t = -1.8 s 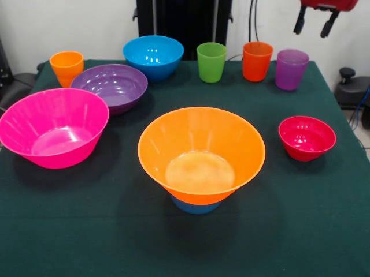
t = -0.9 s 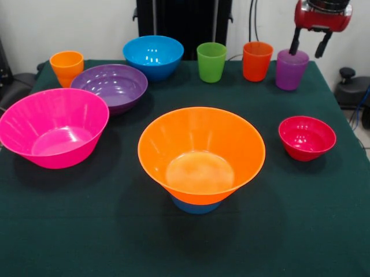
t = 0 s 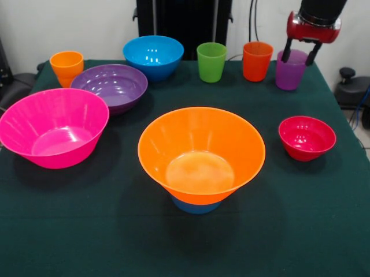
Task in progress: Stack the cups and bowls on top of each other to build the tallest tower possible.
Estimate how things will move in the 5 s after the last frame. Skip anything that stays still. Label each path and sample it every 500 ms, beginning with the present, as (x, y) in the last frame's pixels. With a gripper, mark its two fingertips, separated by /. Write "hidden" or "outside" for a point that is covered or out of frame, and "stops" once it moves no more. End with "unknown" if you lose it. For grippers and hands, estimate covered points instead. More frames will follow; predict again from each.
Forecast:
purple cup: (291, 69) (291, 69) (291, 69) (291, 69) (291, 69) (291, 69) (290, 68) (288, 65) (286, 61) (291, 62) (289, 58)
gripper: (307, 66)/(289, 63) (321, 51)/(303, 49) (354, 27)/(335, 26) (354, 23)/(336, 23) (335, 34)/(318, 33) (324, 44)/(307, 42) (312, 53)/(296, 52) (300, 61)/(285, 59) (299, 62)/(285, 60) (319, 47)/(303, 46) (331, 40)/(314, 39)

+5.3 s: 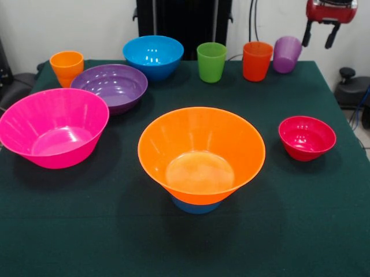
gripper: (328, 48)/(311, 46) (322, 58)/(305, 57) (336, 42)/(318, 41) (319, 36)/(300, 34) (297, 41)/(278, 38) (292, 48)/(274, 46) (279, 63)/(261, 61) (269, 66)/(252, 65) (279, 57)/(261, 56) (286, 47)/(267, 47) (280, 48)/(262, 48)

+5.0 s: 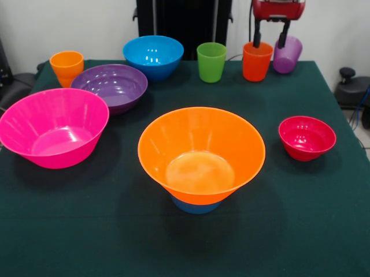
red-orange cup: (257, 61) (257, 61) (257, 61) (256, 61) (255, 61) (250, 60) (243, 57) (246, 57) (255, 39) (249, 40) (242, 72)
gripper: (279, 47)/(261, 47) (277, 47)/(260, 46) (278, 53)/(262, 54) (274, 55)/(259, 56) (268, 55)/(253, 55) (263, 55)/(258, 55) (259, 57)/(254, 56) (268, 50)/(263, 49) (277, 32)/(271, 31) (269, 47)/(263, 46) (267, 83)/(260, 81)

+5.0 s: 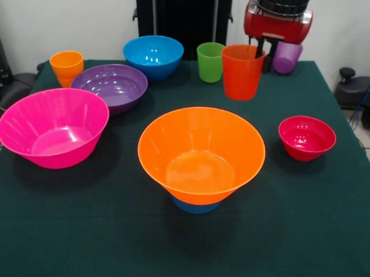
red-orange cup: (242, 72) (244, 85) (236, 104) (220, 123) (208, 130) (202, 134) (204, 137) (210, 138) (213, 141) (209, 145) (206, 147)
gripper: (266, 77)/(259, 76) (268, 94)/(261, 92) (262, 109)/(254, 107) (245, 129)/(237, 127) (234, 137)/(226, 135) (225, 139)/(217, 138) (232, 141)/(224, 139) (237, 143)/(229, 141) (238, 146)/(231, 145) (234, 150)/(227, 148) (231, 150)/(223, 149)

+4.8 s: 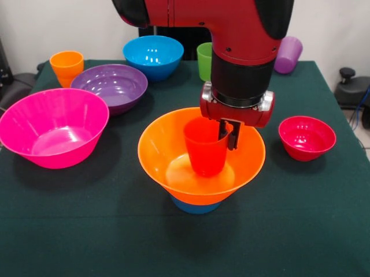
red-orange cup: (206, 147) (205, 147) (205, 147) (205, 147) (201, 147) (196, 149) stops
gripper: (232, 150)/(224, 149) (231, 150)/(223, 149) (231, 150)/(223, 149) (231, 150)/(223, 149) (228, 151)/(221, 149) (219, 154)/(212, 153) (219, 156)/(211, 154) (218, 157)/(211, 156) (219, 158)/(212, 157) stops

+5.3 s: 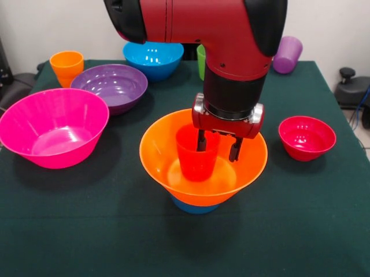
gripper: (229, 161)/(207, 156) (231, 165)/(207, 160) (232, 146)/(206, 141) (232, 105)/(202, 99) (217, 70)/(188, 64) (186, 68)/(159, 61) (173, 64)/(148, 58) (185, 55)/(162, 50) (178, 66)/(155, 62) (188, 78)/(166, 75) (213, 82)/(191, 79)

